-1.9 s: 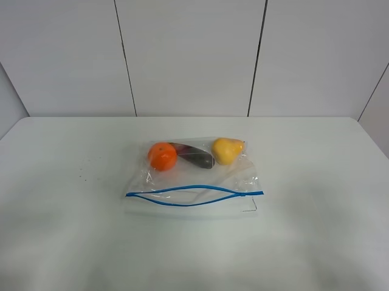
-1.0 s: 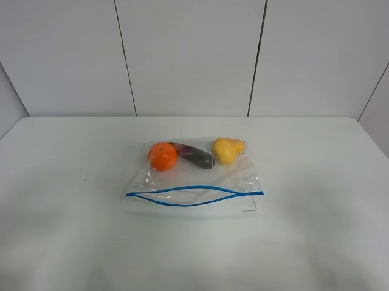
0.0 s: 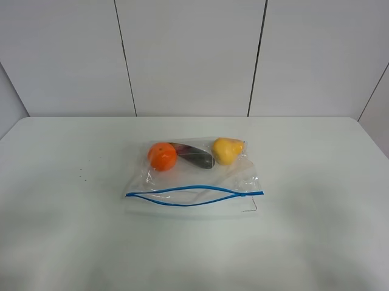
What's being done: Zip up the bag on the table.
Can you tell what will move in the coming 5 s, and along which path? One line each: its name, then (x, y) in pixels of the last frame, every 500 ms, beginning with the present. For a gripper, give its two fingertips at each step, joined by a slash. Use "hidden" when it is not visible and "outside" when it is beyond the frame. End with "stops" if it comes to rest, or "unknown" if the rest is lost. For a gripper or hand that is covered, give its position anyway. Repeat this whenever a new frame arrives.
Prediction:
right gripper: outside outside (291, 154)/(296, 165) (273, 160)/(283, 176) (254, 163)/(267, 176) (239, 168)/(248, 183) (236, 165)/(244, 183) (232, 165)/(242, 184) (233, 169)/(240, 183) (235, 173)/(239, 181) (236, 175)/(238, 180)

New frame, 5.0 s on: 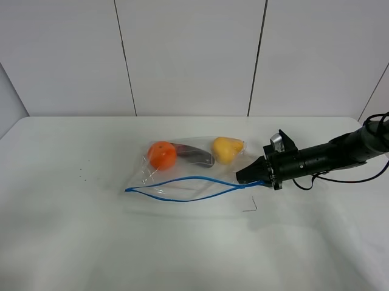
clear zip bag with blue zipper: (194, 169) (194, 169) (194, 169) (196, 163) (197, 160) stops
orange: (162, 155) (162, 155) (162, 156) (166, 154) (169, 153) (171, 153) (171, 153) (171, 153) hidden (171, 153) (171, 153)
purple eggplant: (193, 155) (193, 155) (193, 155) (196, 156) (199, 158) (200, 159) (200, 159) (200, 159) hidden (200, 159) (200, 159)
yellow pear: (227, 150) (227, 150) (227, 150) (230, 151) (234, 153) stops
left gripper: outside outside outside outside outside outside (24, 67)/(44, 118) (90, 86)/(112, 143) (175, 108)/(192, 175) (218, 124)/(228, 185) (240, 138)/(246, 190)
right gripper: (236, 175)/(238, 180) (236, 176)/(238, 180) (237, 177)/(239, 181) (239, 166)/(241, 171) (241, 163)/(242, 168) (241, 163)/(243, 168) (241, 163)/(243, 168) (241, 163)/(243, 168) (241, 163)/(242, 168) (241, 162)/(242, 167) (240, 160)/(241, 165)

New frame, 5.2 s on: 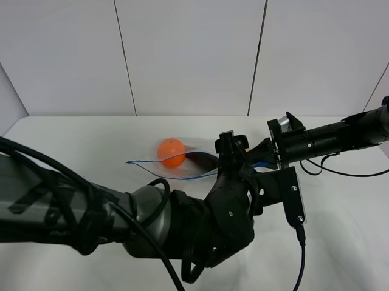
left gripper: (244, 142)/(249, 191) (251, 148)/(255, 188) (247, 156)/(250, 183) (245, 168)/(246, 176) (245, 172)/(246, 175) (245, 173)/(246, 176) (246, 173)/(246, 176) (244, 172)/(245, 176) (239, 170)/(239, 173) (226, 165)/(226, 168) (209, 158)/(209, 161)

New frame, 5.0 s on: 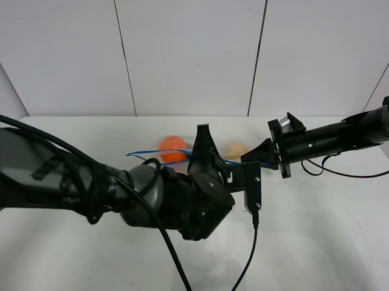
left gripper: (208, 157)/(208, 160) (183, 160)/(183, 163) (169, 162)/(169, 165) (158, 159)/(158, 162) (149, 156)/(149, 159) (142, 154)/(142, 157) (139, 154)/(139, 157) (136, 146)/(140, 164) (132, 135)/(141, 175) (127, 125)/(143, 174) (119, 112)/(146, 166)

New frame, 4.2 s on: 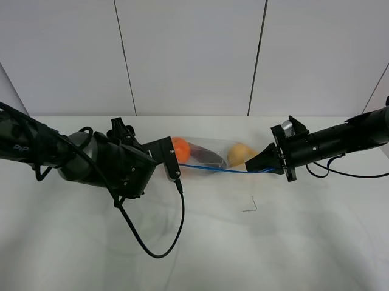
left gripper: (131, 131)/(142, 178) (123, 119)/(144, 170) (115, 106)/(147, 162) (95, 102)/(138, 149) (52, 112)/(111, 136) (5, 151)/(58, 152) (0, 145)/(42, 145) outside outside outside outside

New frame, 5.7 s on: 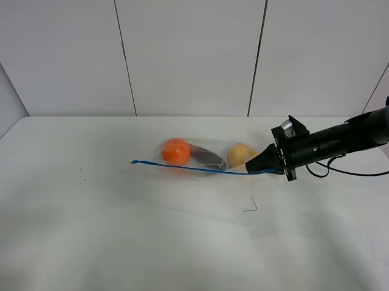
clear zip bag with blue zipper: (204, 157) (204, 157) (204, 158) (204, 160) (211, 166) (235, 191) (244, 200) stops
orange: (176, 152) (176, 152) (176, 152) (175, 153) (176, 159) (200, 195) (210, 209) stops
purple eggplant: (205, 156) (205, 156) (205, 157) (205, 158) (207, 160) (216, 178) (219, 184) stops
right gripper: (246, 165)/(247, 170) (245, 165)/(248, 170) (244, 162)/(250, 174) (239, 155)/(253, 179) (260, 170)/(285, 185) (303, 179)/(343, 184) (319, 175)/(364, 176) (323, 167)/(368, 167) (325, 163)/(371, 162) outside outside

